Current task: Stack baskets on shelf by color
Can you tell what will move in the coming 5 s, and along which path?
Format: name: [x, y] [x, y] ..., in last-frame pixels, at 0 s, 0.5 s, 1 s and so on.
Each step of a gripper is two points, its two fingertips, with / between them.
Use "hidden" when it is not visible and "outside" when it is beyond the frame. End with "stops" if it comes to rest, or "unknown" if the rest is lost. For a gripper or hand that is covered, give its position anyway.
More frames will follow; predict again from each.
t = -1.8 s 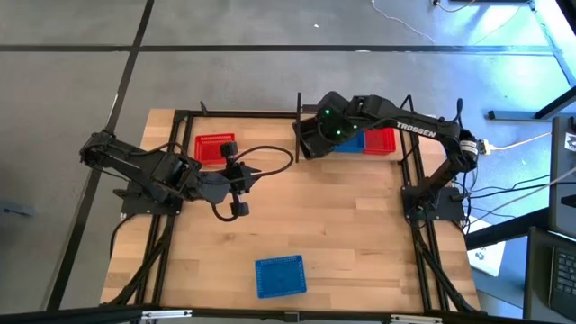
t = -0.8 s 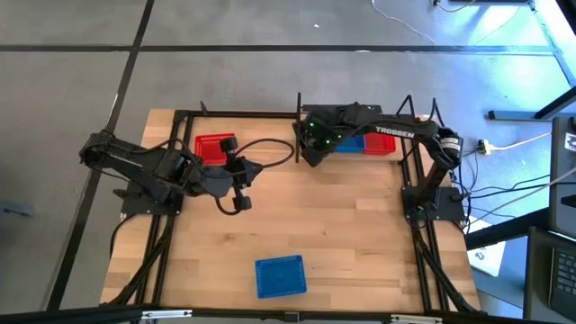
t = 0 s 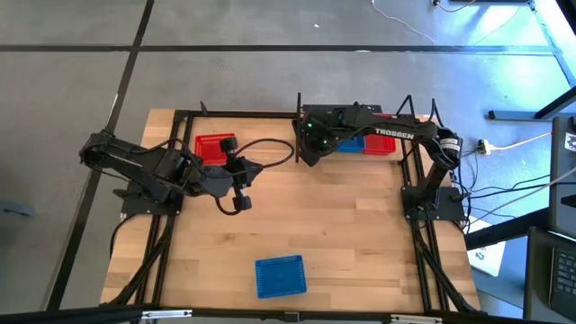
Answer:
robot's left gripper: [263, 165]/[263, 168] [263, 165]/[263, 168] [245, 157]/[246, 159] [230, 156]/[232, 156] [231, 148]/[231, 148] [230, 152]/[232, 153] [234, 148]/[237, 149] [234, 145]/[237, 146] [236, 149]/[238, 150] [231, 148]/[234, 148] [226, 147]/[228, 148]
robot's right gripper: [313, 148]/[313, 148] [316, 152]/[316, 152] [316, 146]/[316, 146] [332, 152]/[332, 152] [340, 153]/[340, 153] [340, 158]/[340, 158] stops

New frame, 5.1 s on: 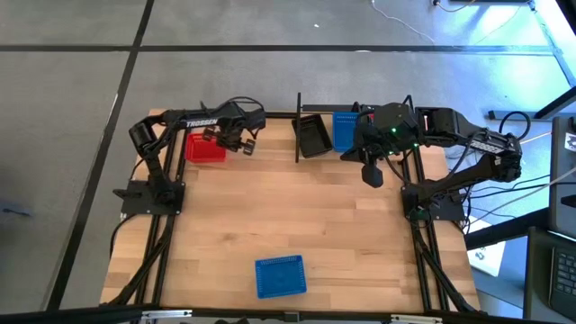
red basket: [206, 148] [206, 148] [206, 144] [233, 153] [262, 197] [268, 209] stops
robot's left gripper: [225, 147]/[227, 148] [223, 147]/[225, 148] [222, 154]/[224, 155] [237, 160]/[237, 160] [256, 214]/[256, 214] [257, 230]/[257, 231] [262, 227]/[261, 231] [258, 192]/[259, 196] [240, 164]/[242, 168] stops
robot's right gripper: [341, 159]/[341, 159] [341, 159]/[341, 159] [341, 159]/[341, 159] [344, 158]/[344, 158] [346, 154]/[346, 154] [346, 154]/[346, 154] [346, 157]/[346, 157] [349, 176]/[349, 176] [315, 191]/[315, 191] [298, 201]/[294, 197] [290, 212]/[287, 209]

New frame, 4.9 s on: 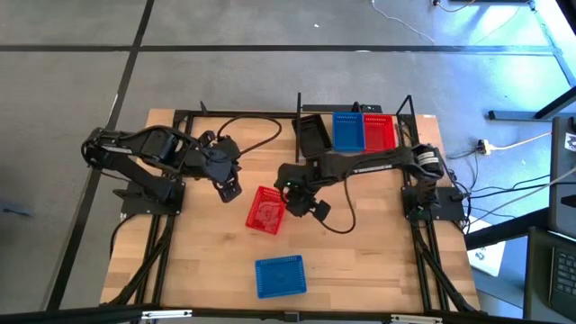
red basket: [267, 210] [269, 207] [271, 204] [284, 199] [320, 191] [361, 161] [390, 134] [396, 124] [391, 126] [384, 129] [378, 131]
robot's left gripper: [240, 164]/[242, 168] [240, 164]/[241, 168] [239, 164]/[241, 168] [239, 164]/[241, 168] [239, 163]/[241, 168] [245, 161]/[246, 165] [250, 157]/[252, 161] [263, 141]/[264, 145] stops
robot's right gripper: [294, 211]/[290, 208] [285, 212]/[282, 209] [285, 215]/[282, 213] [298, 206]/[298, 206] [326, 207]/[326, 207] [362, 191]/[362, 191] [378, 149]/[378, 149] [383, 136]/[383, 136] [376, 125]/[376, 125] [371, 127]/[371, 127] [368, 130]/[370, 130]

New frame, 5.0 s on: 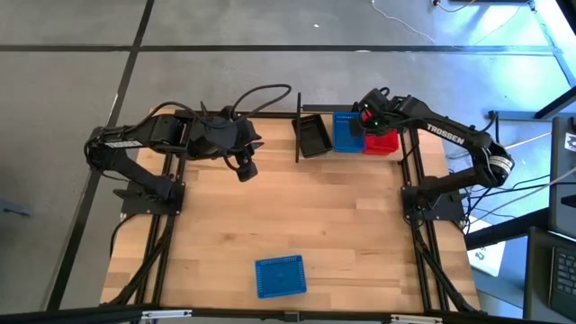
blue basket: [280, 276] [280, 276] [280, 276] [280, 276] [279, 276] [278, 276] [282, 283] [283, 284] stops
robot's left gripper: [262, 137]/[264, 142] [261, 138]/[263, 142] [252, 181]/[253, 185] [271, 228]/[271, 232] [272, 259]/[272, 263] [272, 254]/[272, 258] [269, 256]/[269, 260] [270, 268]/[270, 271] [271, 269]/[272, 272] [275, 270]/[276, 273] [276, 271]/[277, 274]
robot's right gripper: [368, 130]/[370, 130] [365, 122]/[370, 122] [356, 142]/[358, 138] [357, 164]/[357, 159] [358, 170]/[358, 165] [360, 177]/[358, 172] stops

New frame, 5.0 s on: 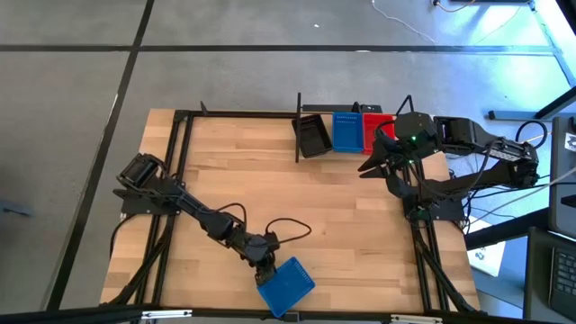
blue basket: [285, 287] [285, 286] [282, 284] [290, 261] [299, 223] [307, 183] [315, 142] [317, 137] [318, 140] [322, 141] [339, 130]
robot's left gripper: [276, 271]/[277, 274] [276, 270]/[277, 273] [277, 269]/[278, 272] [284, 255]/[284, 255] [307, 187]/[307, 187] [304, 124]/[304, 124] [303, 121]/[303, 121] [304, 124]/[304, 124] [303, 123]/[306, 127] [309, 131]/[312, 136] [312, 144]/[314, 149]
robot's right gripper: [360, 177]/[359, 172] [360, 177]/[359, 172] [360, 177]/[358, 172] [360, 176]/[358, 170] [367, 162]/[367, 156] [356, 147]/[356, 141] [337, 131]/[339, 125] [333, 127]/[335, 123] [333, 126]/[333, 126] [336, 128]/[336, 127] [354, 116]/[354, 115]

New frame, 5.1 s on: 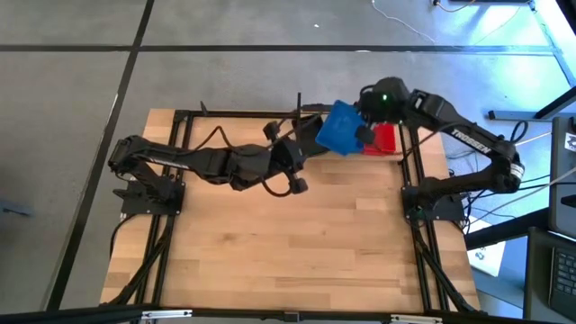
robot's left gripper: [311, 141]/[314, 147] [312, 133]/[315, 138] [312, 133]/[315, 139] [314, 136]/[317, 142] [314, 139]/[317, 145] [314, 139]/[317, 145] [293, 137]/[294, 139] [245, 151]/[245, 151] [227, 179]/[227, 179] [221, 193]/[221, 193] [216, 189]/[216, 189]
robot's right gripper: [356, 113]/[356, 112] [360, 114]/[360, 114] [358, 113]/[358, 113] [358, 105]/[358, 105] [356, 110]/[356, 108] [355, 112]/[355, 107] [364, 122]/[364, 122] [406, 138]/[406, 137] [432, 155]/[432, 155] [413, 175]/[413, 175] [415, 182]/[415, 182]

